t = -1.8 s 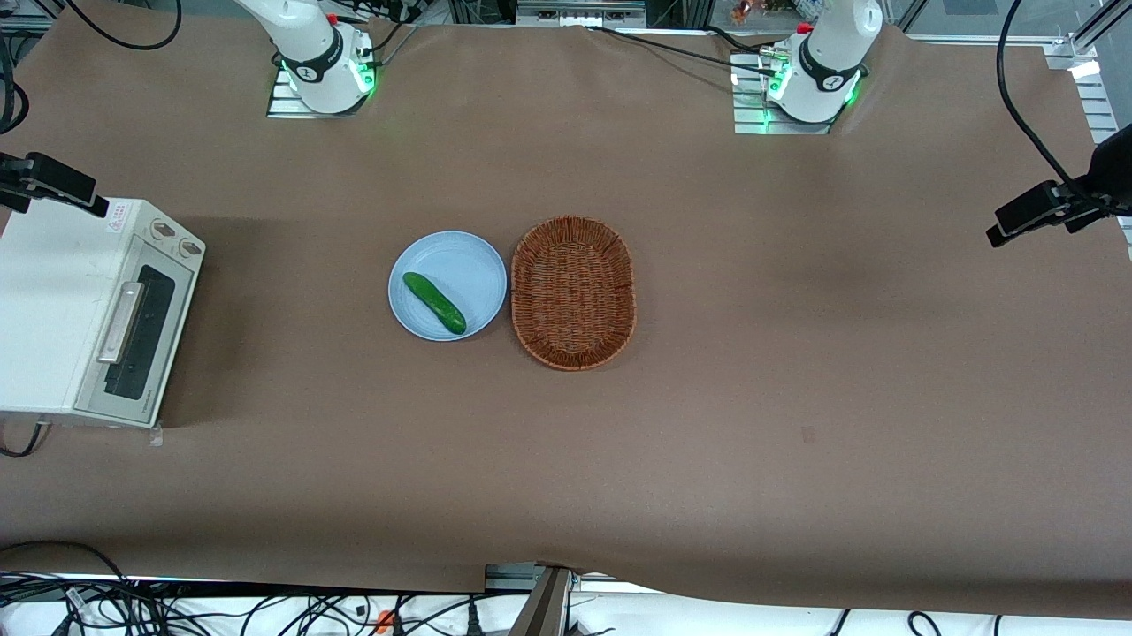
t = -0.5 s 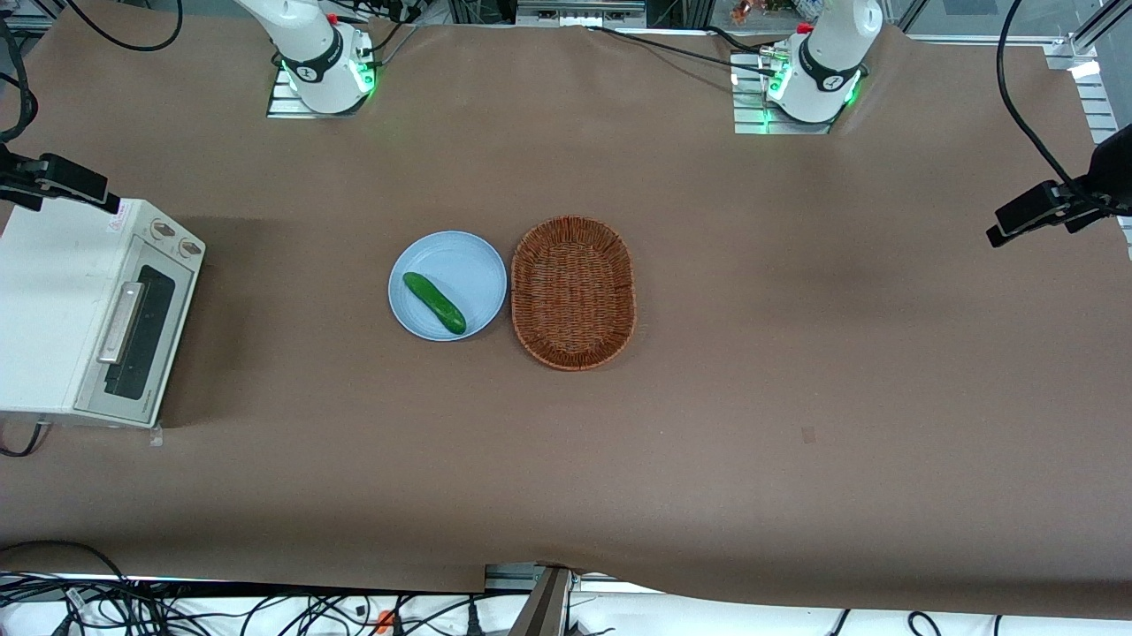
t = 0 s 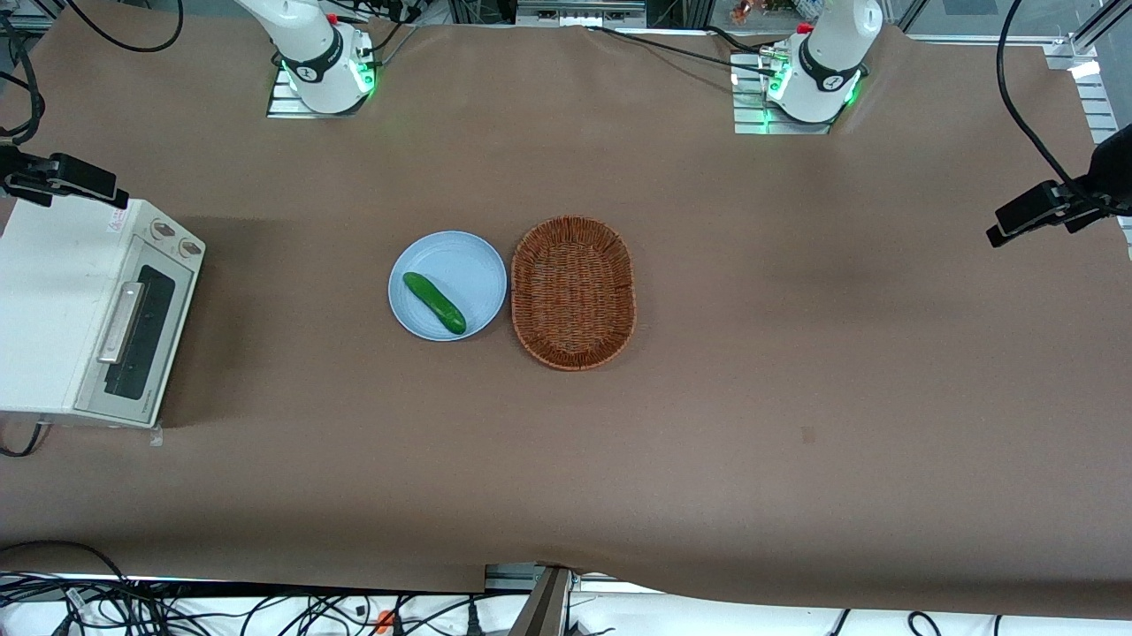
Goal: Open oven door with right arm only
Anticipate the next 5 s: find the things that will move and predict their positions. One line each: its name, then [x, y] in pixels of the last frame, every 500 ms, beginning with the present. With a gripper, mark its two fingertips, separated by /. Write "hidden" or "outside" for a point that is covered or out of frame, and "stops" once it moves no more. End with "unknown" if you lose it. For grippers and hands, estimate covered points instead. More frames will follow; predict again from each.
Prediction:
gripper: [55, 200]/[123, 202] [69, 202]/[135, 204] [98, 210]/[161, 211] [167, 228]/[190, 227] [202, 258]/[203, 257] [154, 279]/[154, 279] [120, 302]/[120, 302] [117, 311]/[117, 310] [122, 315]/[122, 315] [135, 317]/[135, 316] [164, 322]/[165, 321]

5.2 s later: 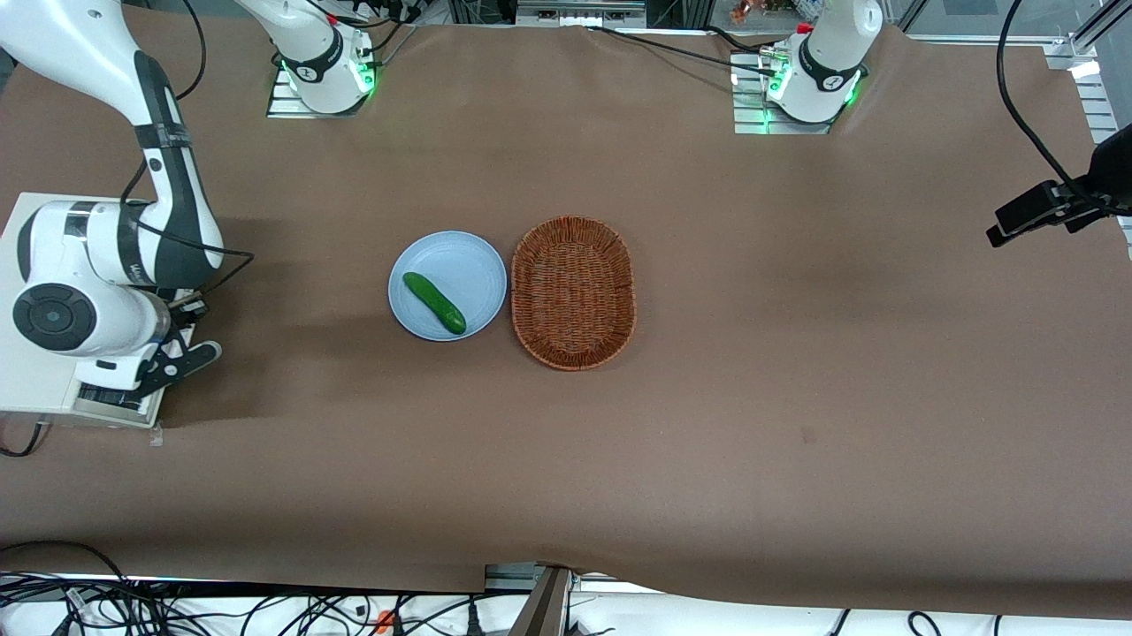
toaster oven door: [156, 330] [191, 337] [206, 343] [214, 348] stops
gripper: [187, 326]/[187, 326] [249, 345]/[250, 345] [268, 352]/[268, 352] [273, 348]/[274, 348] [291, 345]/[292, 345] [268, 339]/[286, 335] [223, 337]/[265, 327] [190, 326]/[241, 315] [140, 287]/[196, 277] [98, 243]/[159, 240] [65, 214]/[131, 216]

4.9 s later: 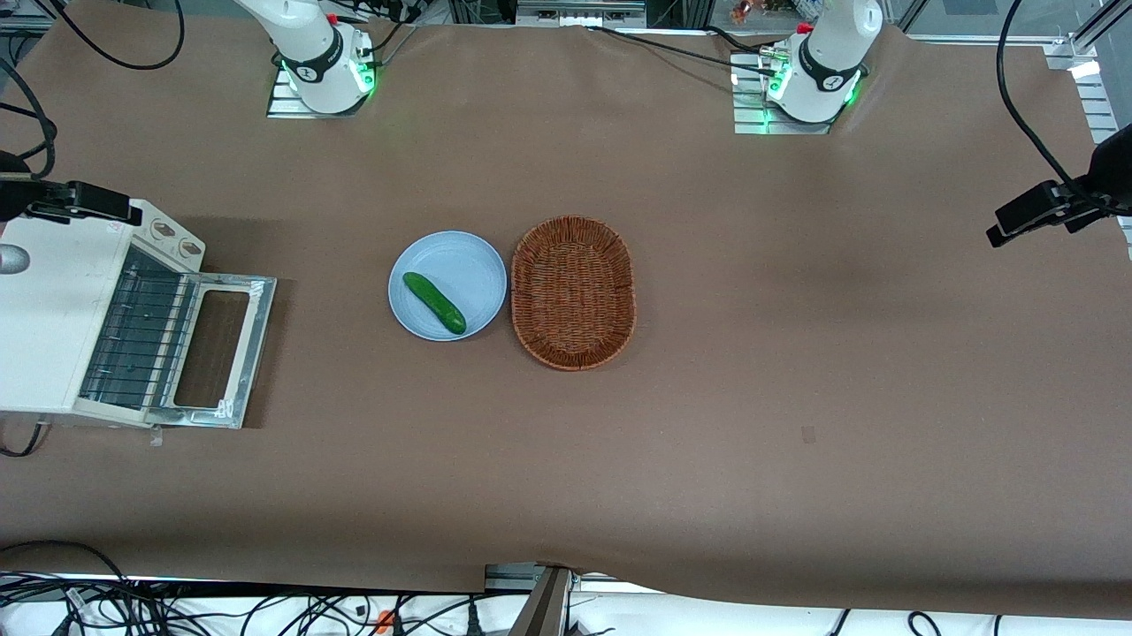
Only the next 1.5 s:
gripper: [73, 218]/[137, 218] [46, 204]/[114, 206] [43, 207]/[111, 209] [31, 204]/[102, 206]

